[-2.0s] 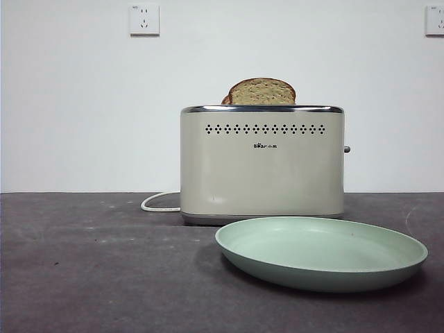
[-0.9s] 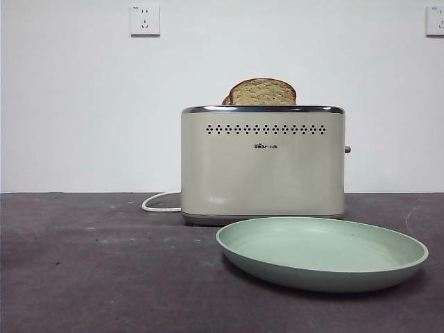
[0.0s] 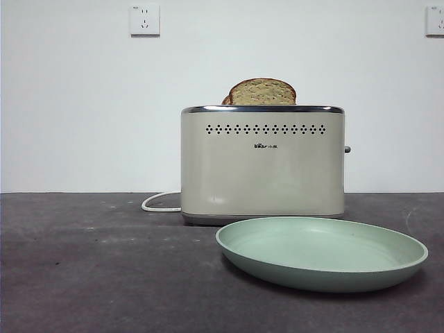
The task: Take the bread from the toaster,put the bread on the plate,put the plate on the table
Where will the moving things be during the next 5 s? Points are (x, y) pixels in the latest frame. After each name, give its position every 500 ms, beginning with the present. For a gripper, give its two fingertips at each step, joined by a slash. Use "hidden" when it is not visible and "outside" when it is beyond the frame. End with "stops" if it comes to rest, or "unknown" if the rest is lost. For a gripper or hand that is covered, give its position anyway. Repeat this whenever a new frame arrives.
slice of bread with brown crust: (262, 119) (262, 119) (262, 119) (262, 119) (262, 119) (262, 119) (262, 119) (262, 119) (258, 107) (223, 40) (190, 1)
left gripper: outside outside outside (206, 30)/(169, 54) (253, 53)/(216, 70) (259, 79)/(226, 87) (254, 88)/(232, 92) (245, 92)/(239, 92) (236, 79)/(233, 79) (199, 5)/(195, 5) outside

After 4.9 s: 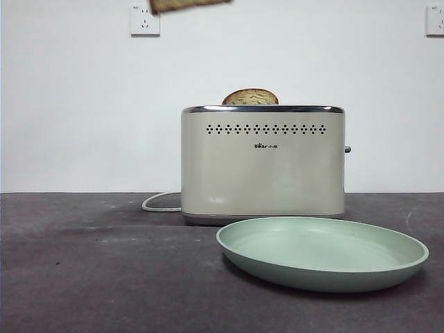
slice of bread with brown crust: (190, 1) hidden hidden (35, 4) (35, 5) (34, 6) (32, 8) (30, 13) (34, 7) (72, 33) (105, 104)
pale green plate: (321, 253) (321, 253) (321, 253) (321, 253) (321, 253) (321, 253) (315, 252) (307, 252) (265, 202) (159, 164) (116, 154)
right gripper: outside outside (415, 17)/(443, 46) (383, 114)/(442, 147) (368, 188)/(438, 221) (366, 225)/(419, 248) (376, 242)/(394, 249) (377, 244)/(384, 248) (340, 191)/(347, 194) (258, 158)/(265, 162) (225, 149)/(233, 153)

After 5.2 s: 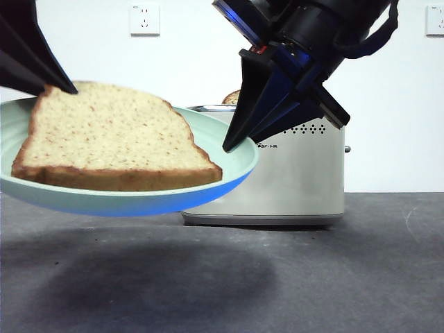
slice of bread with brown crust: (114, 139) (112, 146) (151, 157) (202, 174) (209, 219) (202, 248) stops
pale green plate: (118, 155) (114, 157) (150, 163) (205, 178) (212, 223) (205, 252) stops
left gripper: (76, 92)/(64, 99) (85, 60)/(39, 109) outside outside outside outside outside outside outside outside outside
right gripper: (226, 150)/(234, 154) (225, 150)/(234, 155) (251, 154)/(258, 159) (289, 171)/(296, 175) (296, 212)/(303, 215) (281, 238)/(301, 247) (276, 164)/(324, 195) (288, 46)/(351, 98) outside outside outside

